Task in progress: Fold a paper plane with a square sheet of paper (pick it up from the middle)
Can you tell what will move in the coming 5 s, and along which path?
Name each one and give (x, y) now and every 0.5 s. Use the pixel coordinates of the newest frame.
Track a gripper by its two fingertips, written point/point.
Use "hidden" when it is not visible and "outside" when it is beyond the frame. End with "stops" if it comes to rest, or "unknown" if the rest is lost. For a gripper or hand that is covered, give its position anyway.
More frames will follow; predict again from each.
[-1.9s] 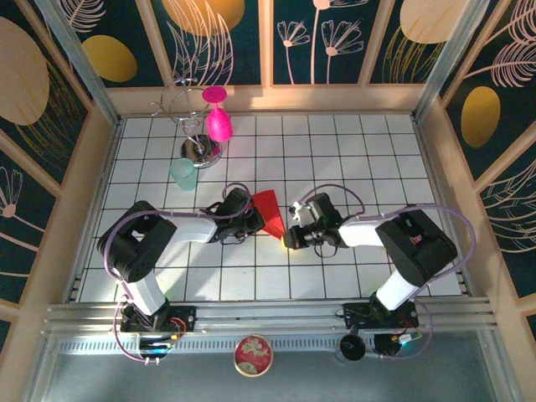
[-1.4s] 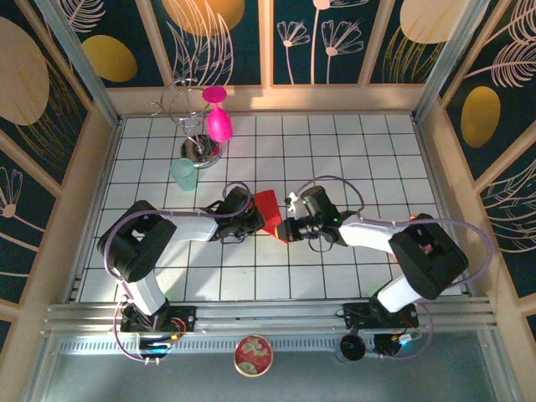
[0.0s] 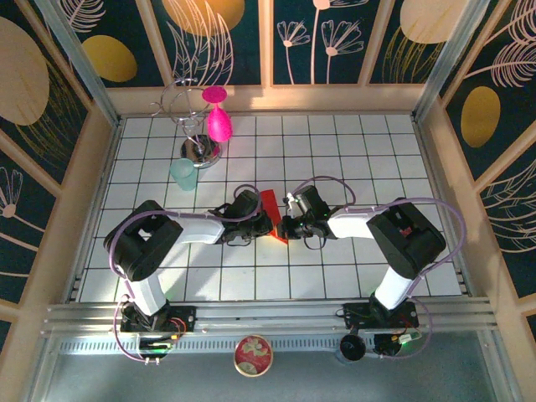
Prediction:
robot's left gripper: (268, 227)/(269, 226) (250, 217)/(253, 216) (242, 215)/(249, 211) (253, 223)/(261, 216) (253, 225)/(261, 218) (254, 225)/(262, 217) (255, 223)/(263, 215) (254, 222)/(262, 212) (253, 224)/(263, 214) (259, 222)/(268, 212) (264, 216)/(271, 209)
robot's right gripper: (278, 232)/(278, 232) (278, 231)/(278, 231) (273, 219)/(278, 219) (276, 223)/(280, 223) (278, 225)/(281, 225) (277, 224)/(281, 225) (279, 222)/(283, 222) (278, 221)/(283, 221) (279, 220)/(283, 221) (280, 221)/(284, 222) (283, 224)/(287, 225)

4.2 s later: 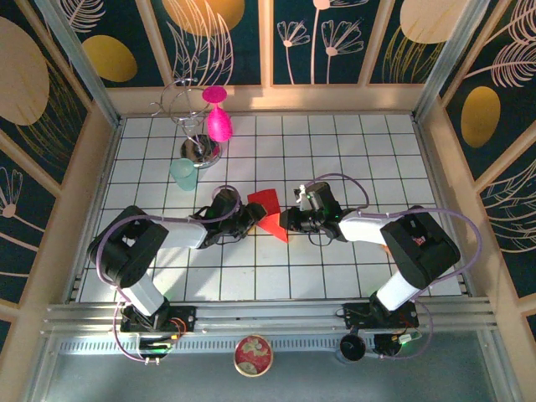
red folded paper: (266, 213) (267, 212) (268, 212) (269, 212) (260, 210) (259, 211) (258, 212) (258, 214) (256, 215) (254, 216) (252, 217)
robot's left gripper: (255, 224)/(265, 214) (263, 217)/(271, 208) (263, 216)/(269, 210) (263, 212)/(263, 212) (258, 207)/(258, 206) (257, 208)/(257, 208) (257, 208)/(257, 208) (246, 208)/(251, 202) (232, 213)/(241, 205) (243, 221)/(252, 214) (246, 222)/(256, 214)
robot's right gripper: (279, 220)/(283, 221) (282, 222)/(285, 223) (284, 224)/(287, 225) (286, 221)/(290, 222) (270, 223)/(280, 220) (266, 227)/(276, 222) (267, 225)/(273, 222) (269, 227)/(271, 227) (268, 227)/(268, 227) stops

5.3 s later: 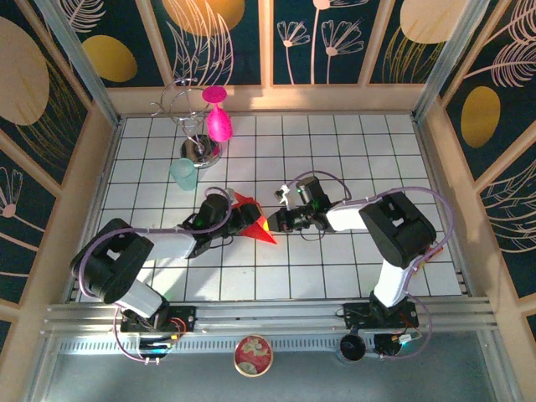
robot's right gripper: (264, 226)/(264, 227) (266, 227)/(266, 227) (268, 220)/(274, 220) (267, 224)/(274, 223) (268, 227)/(273, 226) (267, 216)/(273, 214) (263, 228)/(267, 227) (265, 229)/(268, 228) stops

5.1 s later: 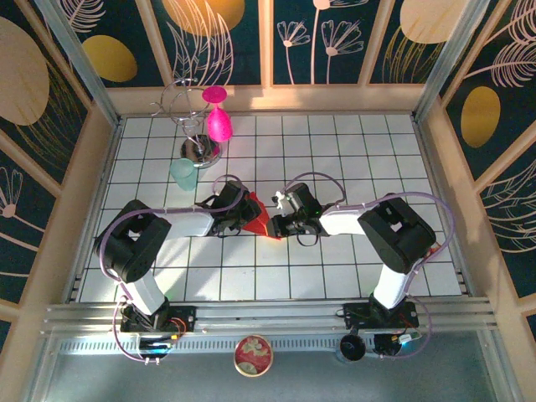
robot's left gripper: (247, 217)/(255, 211) (244, 205)/(252, 201) (258, 211)/(260, 209) (256, 217)/(258, 216) (255, 217)/(259, 215) (245, 209)/(250, 206) (232, 201)/(237, 198) (220, 195)/(226, 192) (246, 203)/(249, 202) (248, 209)/(250, 208) (248, 208)/(250, 207)
robot's right gripper: (267, 230)/(270, 229) (268, 229)/(270, 229) (268, 229)/(269, 229) (268, 229)/(269, 229) (269, 229)/(270, 229) (270, 228)/(270, 228) (270, 227)/(270, 227) (270, 227)/(270, 227) (270, 227)/(270, 227) (274, 226)/(276, 226) (263, 217)/(264, 217)

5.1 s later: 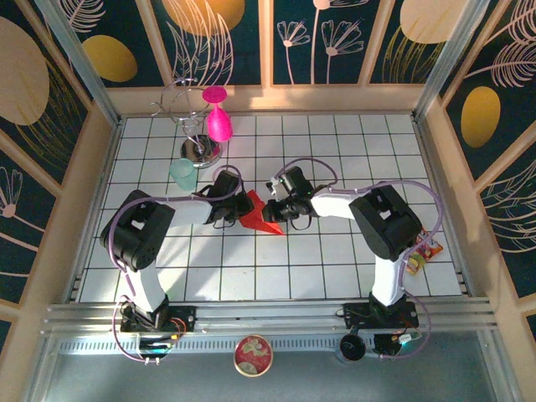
red folded paper: (254, 213) (254, 213) (253, 212) (252, 212) (252, 211) (251, 211) (257, 197) (260, 185) (258, 184) (256, 183) (250, 182)
robot's left gripper: (247, 208)/(250, 207) (247, 208)/(249, 207) (246, 207)/(248, 206) (241, 203)/(248, 199) (230, 212)/(242, 202) (232, 212)/(243, 202) (237, 204)/(248, 193) (251, 192)/(258, 185) (258, 191)/(262, 186) (260, 186)/(262, 185) (255, 183)/(256, 183)
robot's right gripper: (263, 217)/(263, 217) (267, 224)/(267, 224) (280, 237)/(280, 237) (277, 222)/(283, 221) (264, 207)/(272, 207) (261, 209)/(264, 209) (264, 194)/(264, 194) (269, 184)/(269, 185) (268, 183)/(268, 183) (269, 182)/(269, 182) (288, 176)/(293, 180)

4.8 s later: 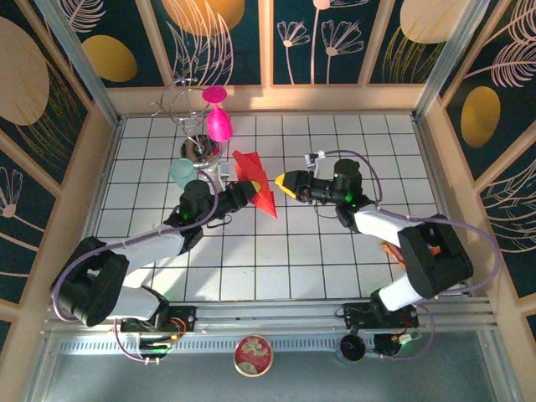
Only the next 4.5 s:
red folded paper: (255, 182) (244, 183) (236, 188) (236, 193) (234, 195) (225, 198) stops
robot's left gripper: (258, 186)/(259, 185) (251, 178)/(253, 177) (245, 193)/(247, 193) (243, 203)/(247, 205) (236, 201)/(250, 207) (234, 197)/(259, 201) (220, 199)/(245, 195) (214, 208)/(230, 199) (218, 205)/(228, 199) (225, 203)/(230, 200)
robot's right gripper: (276, 180)/(279, 184) (303, 178)/(312, 182) (318, 187)/(328, 191) (327, 194)/(338, 199) (328, 196)/(339, 201) (327, 197)/(338, 203) (322, 197)/(333, 203) (298, 204)/(309, 207) stops

